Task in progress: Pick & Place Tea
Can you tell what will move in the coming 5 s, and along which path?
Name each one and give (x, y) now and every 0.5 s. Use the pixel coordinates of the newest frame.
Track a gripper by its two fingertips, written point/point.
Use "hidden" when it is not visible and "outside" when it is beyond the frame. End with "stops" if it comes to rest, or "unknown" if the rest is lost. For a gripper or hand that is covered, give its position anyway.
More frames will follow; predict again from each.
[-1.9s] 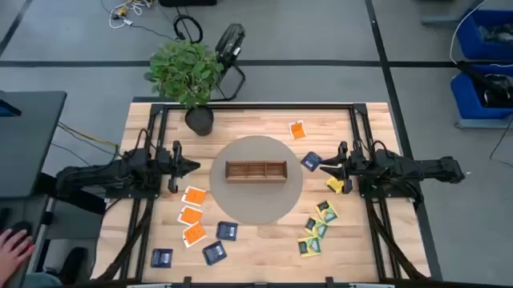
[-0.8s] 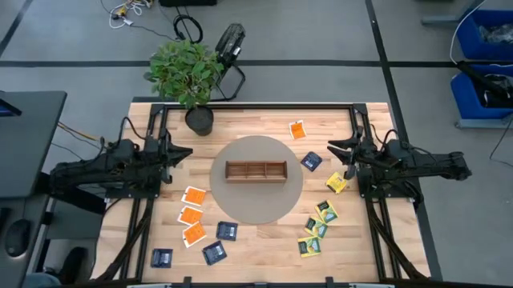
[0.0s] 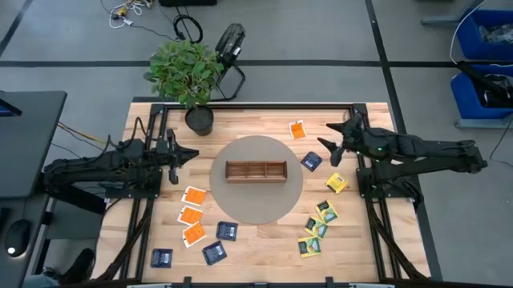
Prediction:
robot's right gripper: (316, 138)/(325, 125) (307, 130)/(315, 117) (301, 125)/(308, 113) (292, 121)/(297, 110) (293, 122)/(296, 111) (290, 123)/(294, 113) (290, 126)/(292, 116) (291, 128)/(294, 118) (292, 130)/(293, 122) stops

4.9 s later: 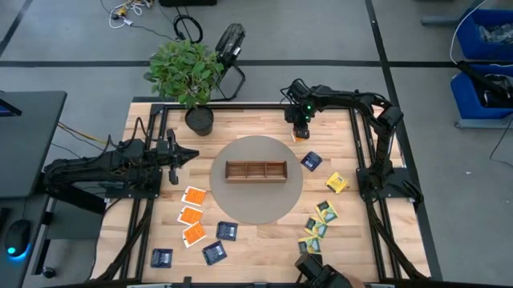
orange and white tea packet: (299, 133) (299, 132) (299, 131) (277, 134) (256, 142) (280, 164) (279, 172) (274, 173) stops
robot's left gripper: (200, 152)/(200, 154) (200, 152)/(200, 154) (200, 152)/(200, 154) (200, 152)/(200, 154) (200, 156)/(200, 158) (199, 158)/(199, 160) (200, 154)/(200, 156) (220, 145)/(220, 152) (231, 147)/(228, 156) (261, 161)/(255, 170) (263, 165)/(256, 173)
robot's right gripper: (295, 131)/(295, 125) (295, 130)/(295, 129) (296, 125)/(296, 125) (277, 117)/(277, 117) (259, 135)/(259, 135) (288, 162)/(288, 162) (284, 167)/(284, 167) (276, 166)/(276, 166) stops

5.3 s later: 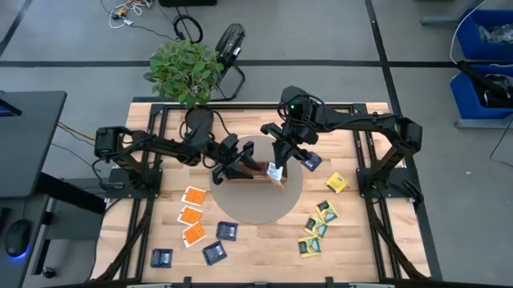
orange and white tea packet: (275, 174) (266, 174) (268, 174) (261, 170) (256, 167) (259, 171) (261, 170) (264, 166) (262, 161) (253, 155) (245, 156)
robot's left gripper: (261, 170)/(253, 177) (262, 165)/(255, 173) (262, 167)/(255, 175) (263, 169)/(256, 176) (261, 174)/(253, 181) (258, 179)/(254, 182) (257, 180)/(256, 180) (258, 179)/(258, 179) (259, 163)/(259, 163) (248, 156)/(248, 156) (241, 163)/(242, 164)
robot's right gripper: (278, 169)/(278, 169) (269, 168)/(269, 168) (271, 169)/(271, 169) (267, 166)/(267, 166) (260, 161)/(260, 161) (265, 165)/(265, 165) (265, 164)/(264, 164) (275, 157)/(268, 152) (275, 155)/(272, 151) (269, 152)/(269, 152) (268, 153)/(268, 153)

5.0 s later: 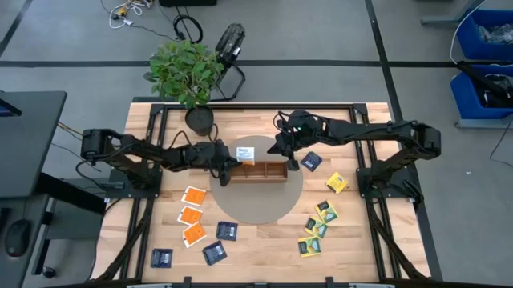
robot's left gripper: (241, 163)/(242, 164) (238, 165)/(238, 165) (236, 165)/(236, 165) (234, 167)/(234, 167) (234, 165)/(234, 165) (234, 164)/(234, 164) (234, 164)/(234, 164) (234, 164)/(234, 164) (232, 169)/(233, 175) (229, 163)/(231, 172) (229, 153)/(231, 162)
robot's right gripper: (268, 153)/(268, 153) (267, 153)/(267, 152) (267, 153)/(267, 152) (261, 150)/(261, 146) (250, 150)/(249, 138) (244, 157)/(242, 147) (243, 162)/(241, 157) (240, 158)/(240, 158) (240, 155)/(240, 155) (240, 156)/(240, 156) (240, 161)/(240, 161)

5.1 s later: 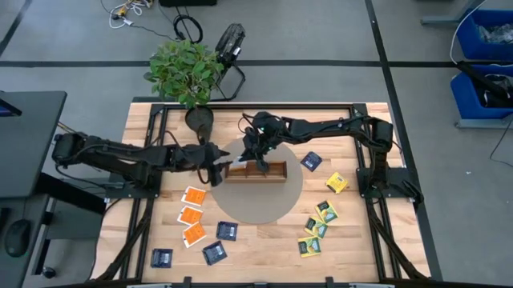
robot's left gripper: (230, 154)/(232, 162) (228, 152)/(231, 160) (230, 154)/(233, 165) (234, 154)/(236, 165) (236, 158)/(236, 162) (236, 160)/(236, 160) (234, 160)/(234, 160) (233, 161)/(233, 161) (237, 165)/(237, 165) stops

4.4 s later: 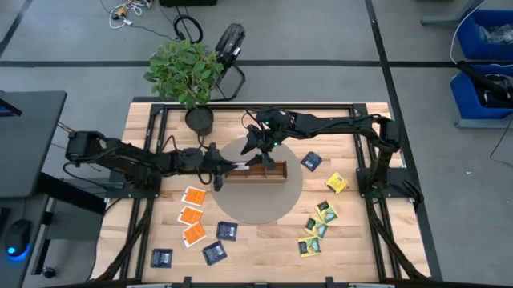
robot's left gripper: (237, 166)/(237, 166) (236, 165)/(236, 165) (235, 167)/(235, 167) (233, 165)/(233, 165) (234, 166)/(234, 166) (236, 163)/(236, 163) (236, 163)/(236, 163) (236, 162)/(236, 163) (233, 155)/(236, 162) (230, 145)/(236, 155) (229, 143)/(235, 154)

